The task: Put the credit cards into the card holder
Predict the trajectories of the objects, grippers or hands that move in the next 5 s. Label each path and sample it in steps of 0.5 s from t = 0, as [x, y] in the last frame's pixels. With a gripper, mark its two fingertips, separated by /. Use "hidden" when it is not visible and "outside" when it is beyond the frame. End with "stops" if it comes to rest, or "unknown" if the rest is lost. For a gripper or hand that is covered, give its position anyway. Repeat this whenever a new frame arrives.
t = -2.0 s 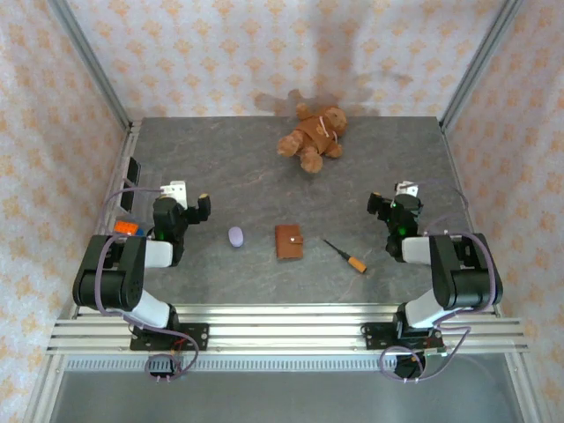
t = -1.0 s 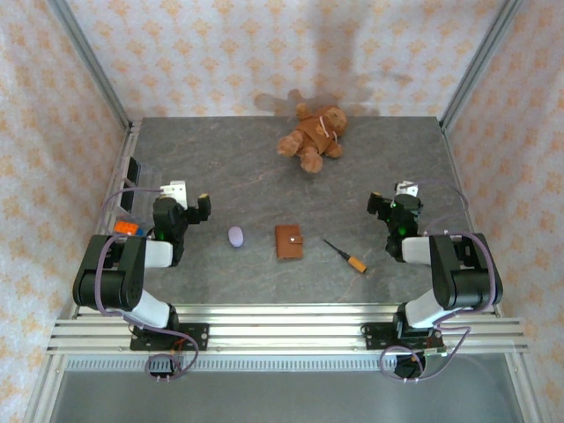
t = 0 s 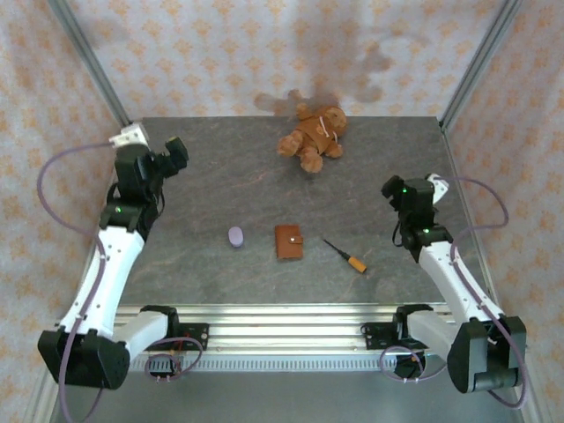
clear acrylic card stand: hidden [140, 191] [140, 191] [140, 191] [140, 191] [146, 189] [159, 183] [186, 182] [220, 176] [241, 180] [241, 180]
black credit card: hidden [127, 199] [127, 199] [127, 199] [127, 199] [135, 197] [155, 190] [187, 188] [222, 182] [242, 185] [242, 185]
robot's left gripper: [139, 156]/[173, 142] [110, 168]/[139, 151] [111, 162]/[125, 155] [98, 170]/[110, 163] [106, 173]/[118, 167] [116, 172]/[121, 169] [132, 168]/[132, 168] [163, 167]/[163, 166] [200, 158]/[200, 157] [229, 156]/[229, 156] [222, 157]/[225, 155]
robot's right gripper: [397, 183]/[420, 203] [343, 196]/[368, 205] [341, 193]/[367, 200] [342, 198]/[368, 205] [343, 198]/[370, 205] [345, 198]/[372, 206] [345, 198]/[371, 205] [342, 195]/[367, 205] [340, 199]/[364, 209] [337, 201]/[362, 211] [319, 203]/[344, 208]

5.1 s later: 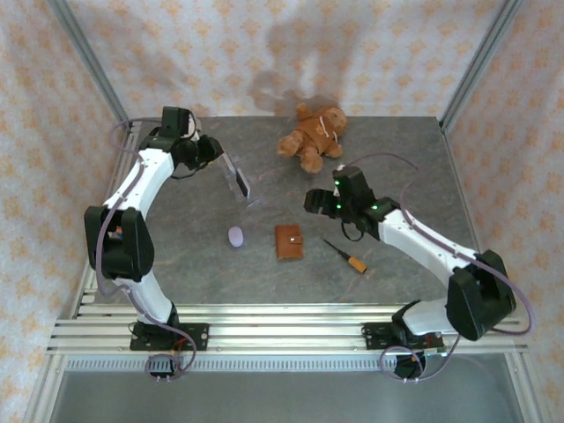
clear acrylic card stand: [241, 180] [241, 180] [241, 180] [248, 180] [258, 182] [265, 183] stops
black credit card: [242, 185] [242, 185] [242, 185] [244, 188] [253, 191] [260, 192] stops
robot's left gripper: [215, 157]/[221, 153] [206, 170]/[214, 165] [215, 168]/[222, 164] [224, 167]/[224, 167] [251, 165]/[252, 165] [247, 164]/[252, 164] [237, 158]/[245, 157] [196, 177]/[221, 172] [217, 213]/[239, 205] [254, 241]/[269, 238] [272, 249]/[283, 245]
robot's right gripper: [310, 200]/[335, 205] [289, 201]/[313, 202] [298, 206]/[322, 207] [300, 205]/[325, 206] [304, 206]/[330, 206] [307, 207]/[332, 208] [312, 202]/[339, 202] [320, 210]/[344, 208] [306, 236]/[324, 236] [299, 248]/[311, 249] [297, 249]/[302, 250]

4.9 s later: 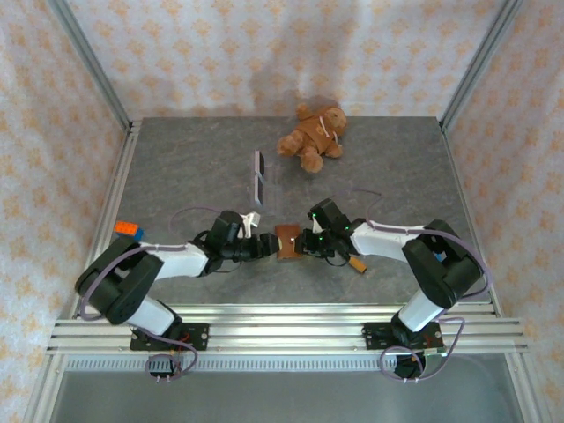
robot's right gripper: [297, 249]/[304, 250] [296, 250]/[301, 251] [295, 244]/[303, 246] [299, 240]/[309, 242] [295, 237]/[303, 240] [294, 239]/[302, 241] [295, 238]/[306, 239] [287, 240]/[298, 239] [290, 241]/[293, 241] [305, 241]/[305, 241] [309, 239]/[309, 239]

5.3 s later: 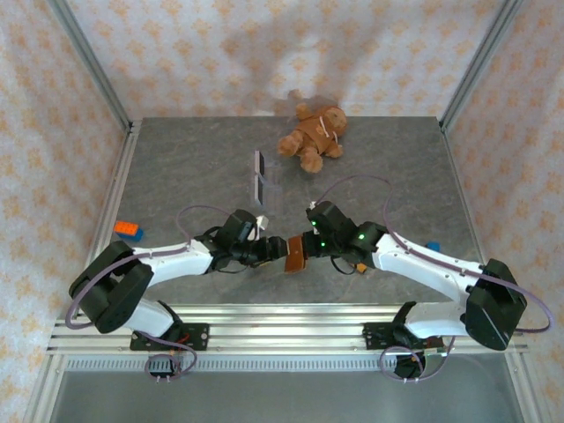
brown leather card holder: [294, 254] [289, 256] [284, 257] [288, 257] [285, 258] [282, 258] [283, 258] [286, 257] [291, 257] stops
robot's left gripper: [274, 257]/[288, 252] [275, 254]/[289, 248] [273, 256]/[281, 253] [270, 258]/[274, 257] [268, 259]/[273, 258] [267, 258]/[272, 257] [267, 258]/[272, 257] [273, 253]/[275, 253] [279, 252]/[279, 252] stops
robot's right gripper: [305, 243]/[305, 243] [299, 243]/[299, 243] [298, 242]/[298, 242] [319, 244]/[319, 244] [319, 239]/[328, 238] [281, 246]/[289, 247] [279, 260]/[289, 258] [305, 266]/[314, 264] [309, 265]/[318, 264] [307, 249]/[313, 249] [303, 261]/[304, 261]

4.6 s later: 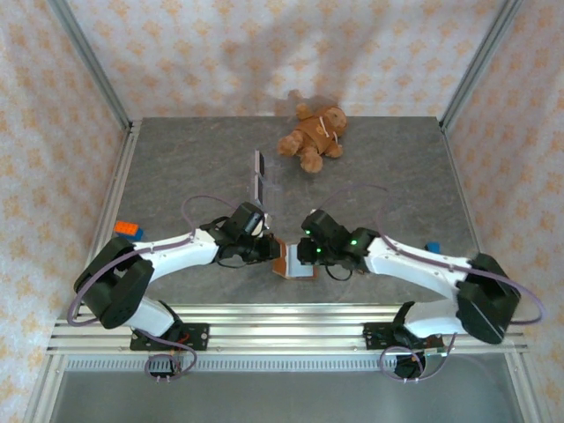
robot's left gripper: [277, 255]/[280, 254] [272, 255]/[280, 254] [257, 262]/[264, 262] [257, 263]/[263, 263] [258, 256]/[266, 256] [256, 247]/[264, 246] [260, 251]/[270, 249] [255, 223]/[264, 220] [292, 236]/[293, 235] [278, 261]/[280, 261] [278, 264]/[280, 264]
robot's right gripper: [302, 252]/[305, 252] [304, 263]/[305, 263] [303, 262]/[304, 262] [302, 262]/[304, 262] [299, 247]/[303, 246] [287, 223]/[297, 222] [274, 203]/[288, 202] [300, 245]/[313, 245] [310, 242]/[320, 243] [296, 211]/[312, 213] [262, 190]/[279, 192]

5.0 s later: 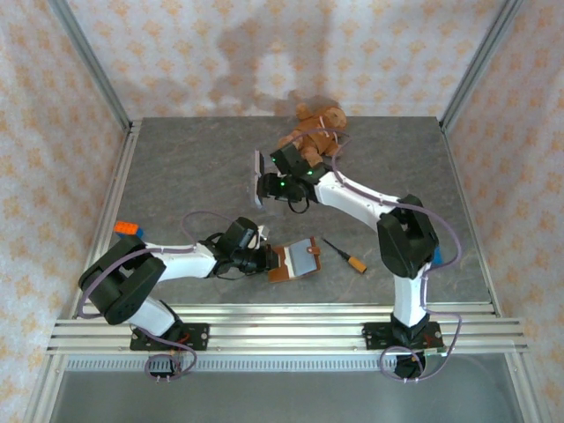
robot's right gripper: [262, 190]/[280, 193] [250, 188]/[268, 189] [246, 191]/[260, 193] [246, 191]/[256, 193] [246, 191]/[254, 192] [249, 189]/[254, 190] [252, 190]/[253, 190] [256, 190]/[256, 190] [261, 190]/[262, 190] [260, 191]/[262, 191] [266, 189]/[266, 189]

